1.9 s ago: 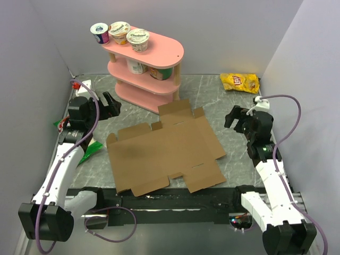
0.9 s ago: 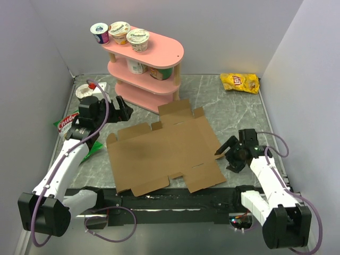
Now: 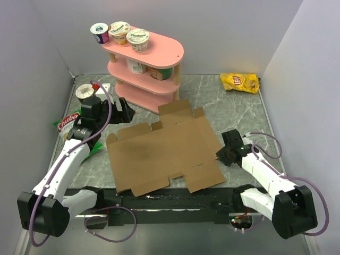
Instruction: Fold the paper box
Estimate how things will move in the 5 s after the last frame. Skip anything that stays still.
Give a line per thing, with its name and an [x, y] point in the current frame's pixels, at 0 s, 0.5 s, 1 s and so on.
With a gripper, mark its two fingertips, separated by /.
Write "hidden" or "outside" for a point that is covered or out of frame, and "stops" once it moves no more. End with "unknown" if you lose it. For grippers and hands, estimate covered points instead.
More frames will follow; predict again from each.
brown cardboard box: [165, 150] [173, 144] [180, 138] [191, 137] [195, 140] [186, 143] [174, 147] [171, 151] [170, 151] [166, 152] [161, 148]
robot's left gripper: [118, 111]/[134, 111] [121, 112]/[137, 113] [127, 89]/[141, 94] [142, 91]/[154, 97] [151, 90]/[162, 97] [151, 89]/[163, 99] [151, 95]/[163, 104] [155, 88]/[164, 97] [161, 92]/[166, 97] [164, 96]/[164, 96] [142, 100]/[142, 100]
robot's right gripper: [218, 156]/[221, 159] [227, 146]/[227, 146] [228, 125]/[228, 125] [238, 123]/[238, 123] [243, 127]/[243, 127] [225, 133]/[225, 133] [215, 134]/[215, 134] [212, 136]/[212, 136] [210, 136]/[210, 136] [210, 135]/[211, 134] [207, 125]/[222, 118]

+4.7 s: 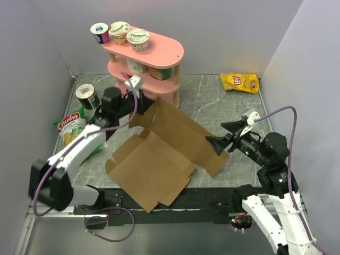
brown cardboard box: [164, 152] [159, 144] [155, 137] [147, 132] [142, 135] [142, 135] [148, 137] [165, 143] [165, 148] [165, 152] [165, 156]
robot's left gripper: [154, 100]/[154, 100] [139, 97]/[139, 97] [136, 90]/[136, 90] [134, 78]/[134, 78] [135, 86]/[135, 86] [133, 84]/[133, 84] [136, 85]/[136, 85] [145, 99]/[145, 99] [138, 104]/[138, 104] [136, 106]/[136, 106] [136, 115]/[136, 115]
robot's right gripper: [206, 135]/[220, 123] [206, 116]/[219, 116] [184, 105]/[193, 110] [200, 99]/[212, 104] [178, 115]/[191, 115] [176, 147]/[191, 141] [198, 133]/[198, 133] [208, 120]/[208, 120] [208, 117]/[226, 116] [194, 110]/[203, 115] [172, 112]/[180, 122]

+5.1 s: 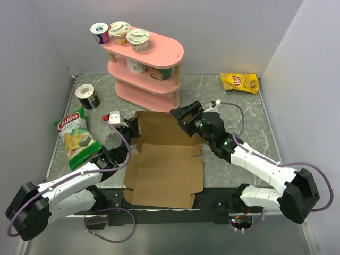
brown cardboard box: [165, 157] [168, 158] [169, 160] [173, 160] [175, 160] [179, 160] [182, 160] stops
robot's left gripper: [136, 117]/[136, 117] [138, 122]/[138, 122] [137, 127]/[138, 127] [128, 132]/[144, 133] [128, 110]/[146, 113] [111, 121]/[125, 115] [127, 135]/[140, 132] [133, 134]/[145, 133] [119, 141]/[131, 135] [127, 153]/[138, 150] [133, 166]/[145, 164]
robot's right gripper: [171, 110]/[178, 121] [171, 109]/[177, 121] [170, 115]/[174, 123] [173, 119]/[175, 122] [177, 120]/[177, 122] [180, 120]/[180, 121] [182, 121]/[182, 121] stops

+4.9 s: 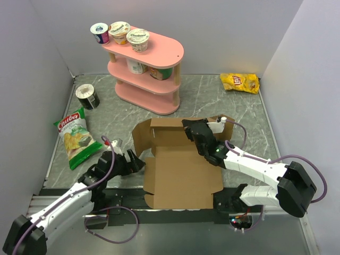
brown cardboard box: [183, 159] [183, 159] [183, 159] [184, 160] [184, 160] [185, 159] [186, 158] [190, 157] stops
robot's left gripper: [132, 166]/[144, 163] [137, 168]/[144, 166] [138, 165]/[146, 163] [130, 155]/[143, 152] [134, 142]/[142, 141] [141, 137]/[141, 137] [144, 138]/[145, 138] [153, 141]/[154, 141] [158, 147]/[165, 147] [145, 145]/[160, 148] [132, 125]/[147, 126]
robot's right gripper: [184, 121]/[185, 121] [184, 121]/[185, 121] [185, 121]/[186, 121] [187, 122]/[187, 122] [187, 121]/[187, 122] [187, 121]/[187, 121] [188, 120]/[188, 120] [189, 118]/[189, 118] [190, 119]/[190, 119] [193, 122]/[193, 122] [194, 123]/[194, 123]

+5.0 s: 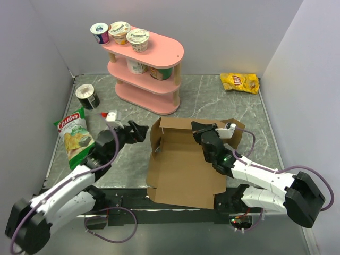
robot's left gripper: [132, 126]/[147, 126] [145, 135]/[160, 138] [151, 138]/[165, 143] [154, 133]/[168, 138] [159, 131]/[171, 137] [160, 131]/[171, 137] [159, 133]/[170, 138] [159, 133]/[166, 135] [159, 130]/[162, 131] stops

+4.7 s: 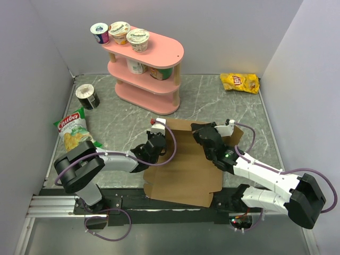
robot's left gripper: [159, 131]/[160, 131] [157, 131]/[162, 132] [147, 131]/[163, 134] [147, 130]/[164, 135] [152, 129]/[167, 135] [155, 126]/[168, 130] [155, 123]/[166, 126] [157, 124]/[165, 127] [160, 127]/[165, 129] stops
robot's right gripper: [194, 124]/[194, 124] [195, 125]/[195, 125] [196, 124]/[199, 127] [193, 120]/[204, 130] [192, 133]/[204, 138] [213, 120]/[230, 126] [213, 127]/[227, 134] [213, 125]/[225, 133] [211, 123]/[218, 130] [210, 123]/[214, 128] [211, 122]/[214, 126]

